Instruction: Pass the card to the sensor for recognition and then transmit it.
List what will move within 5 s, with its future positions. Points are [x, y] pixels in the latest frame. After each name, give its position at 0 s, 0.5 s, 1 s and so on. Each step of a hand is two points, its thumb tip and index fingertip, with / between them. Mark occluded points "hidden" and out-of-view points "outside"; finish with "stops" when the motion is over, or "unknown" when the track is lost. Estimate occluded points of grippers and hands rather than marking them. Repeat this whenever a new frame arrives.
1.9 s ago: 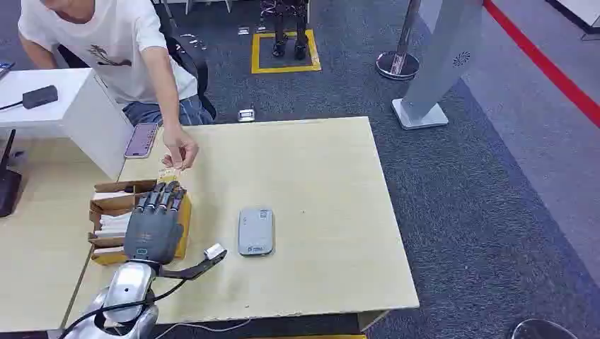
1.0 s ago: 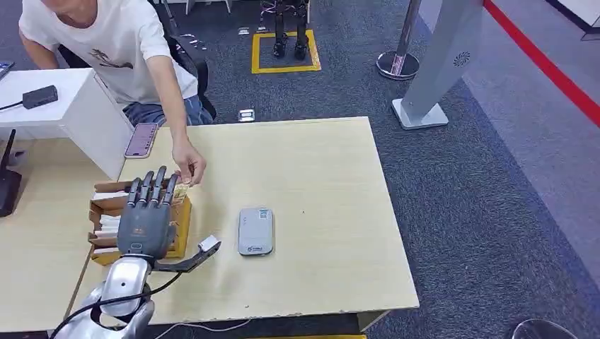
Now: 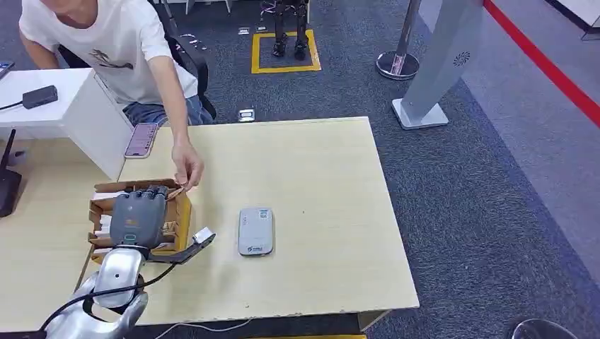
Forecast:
yellow printed card: [174, 193] [203, 195] [231, 198] [265, 207] [279, 228] [248, 216] [232, 211] [230, 214] [252, 220] [261, 224] [253, 226]
smartphone: [142, 140] [142, 140] [142, 140] [142, 140] [142, 140] [154, 131] [158, 126] [160, 125] [164, 119] [161, 91] [150, 50]
robot hand: [166, 197]/[166, 191] [195, 199]/[196, 193] [224, 201]/[226, 194] [257, 211]/[262, 203] [272, 230]/[277, 223] [242, 219]/[248, 211] [226, 215]/[232, 206] [224, 217]/[229, 208] [246, 224]/[251, 217] [255, 228]/[260, 221] [248, 229]/[252, 222]
human hand on the right: [182, 183]/[186, 189] [171, 162]/[176, 169] [161, 142]/[167, 149] [153, 125]/[158, 132] [139, 118]/[149, 127] [145, 113]/[164, 123] [152, 108]/[169, 121] [156, 106]/[170, 120] [160, 104]/[175, 116] [156, 83]/[164, 92] [147, 49]/[142, 57]

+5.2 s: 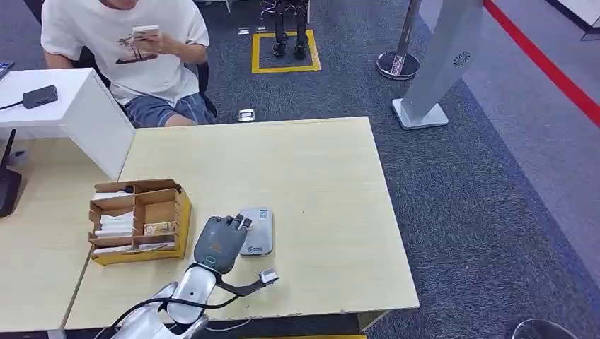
yellow printed card: [250, 227] [256, 235] [260, 242] hidden hidden hidden [151, 169] [139, 162] [144, 154] [158, 137] [146, 116]
smartphone: [146, 34] [151, 22] [156, 15] [155, 28] [154, 42] [165, 53] [188, 62] [192, 68] [185, 68] [176, 69] [164, 87]
robot hand: [245, 229]/[249, 222] [250, 237]/[256, 230] [249, 239]/[255, 232] [222, 218]/[225, 209] [194, 196]/[196, 187] [169, 182]/[169, 173] [147, 177]/[146, 169] [132, 170]/[130, 162] [137, 172]/[128, 149] [153, 182]/[135, 128] [153, 183]/[148, 126]
human hand on the right: [143, 36]/[133, 43] [149, 25]/[137, 34] [153, 19]/[140, 28] [152, 28]/[139, 39] [151, 37]/[139, 50] [164, 46]/[151, 59] [188, 54]/[174, 65] [193, 59]/[180, 71] [190, 61]/[173, 72] [183, 64]/[166, 72] [171, 79]/[162, 91]
human hand on the left: outside outside [143, 119]/[142, 126] outside outside outside [145, 148]/[150, 155] [138, 159]/[137, 167] [142, 150]/[139, 158] [153, 129]/[148, 137] [146, 110]/[137, 116]

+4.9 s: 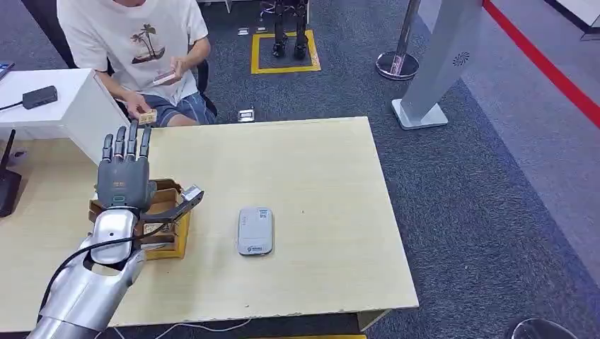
yellow printed card: [148, 117] [137, 112] hidden hidden hidden hidden hidden [129, 101] [140, 111] [166, 138] [176, 145]
smartphone: [166, 78] [155, 126] [140, 139] [141, 140] [143, 139] [141, 137] [141, 137] [141, 140] stops
robot hand: [153, 183]/[148, 125] [154, 183]/[148, 127] [188, 202]/[191, 151] [217, 237]/[221, 183] [194, 247]/[192, 193] [183, 253]/[179, 199] [174, 258]/[168, 205] [164, 264]/[155, 211] [151, 268]/[138, 215] [148, 269]/[131, 215] [156, 266]/[138, 213]
human hand on the right: [174, 72]/[161, 82] [156, 109]/[164, 126] [136, 119]/[148, 140] [134, 135]/[150, 150] [137, 139]/[153, 152] [145, 133]/[151, 148] [148, 129]/[153, 143] [147, 111]/[148, 122] [145, 100]/[145, 111] [160, 122]/[167, 136] [141, 93]/[143, 99]
human hand on the left: [148, 111]/[139, 117] [136, 109]/[130, 114] [137, 106]/[134, 114] [140, 105]/[136, 114] [140, 105]/[137, 114] [141, 105]/[139, 113] [139, 103]/[137, 112] [132, 97]/[131, 107] [132, 95]/[133, 104] [142, 98]/[144, 106] [145, 99]/[149, 106]

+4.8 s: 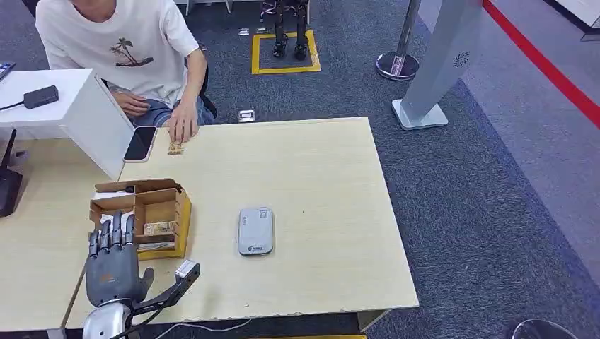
pale printed card: [156, 246] [156, 246] [156, 246] [156, 246] [156, 246] [155, 246] [154, 244] [154, 238] [160, 219] [162, 196] [150, 177]
robot hand: [150, 269]/[131, 215] [164, 262]/[147, 209] [169, 260]/[152, 209] [165, 261]/[147, 209] [157, 261]/[141, 215] [150, 259]/[138, 224] [147, 251]/[141, 233] [146, 242]/[143, 231] [154, 222]/[153, 212] [156, 201]/[157, 191] [144, 185]/[142, 175]
human hand on the right: [171, 133]/[177, 143] [96, 32]/[92, 32] [81, 10]/[74, 5] [78, 9]/[78, 1] [76, 9]/[77, 0] [75, 8]/[76, 0] [75, 8]/[77, 0] [107, 26]/[100, 30] [149, 39]/[135, 51] [165, 72]/[156, 84] [153, 147]/[155, 158]

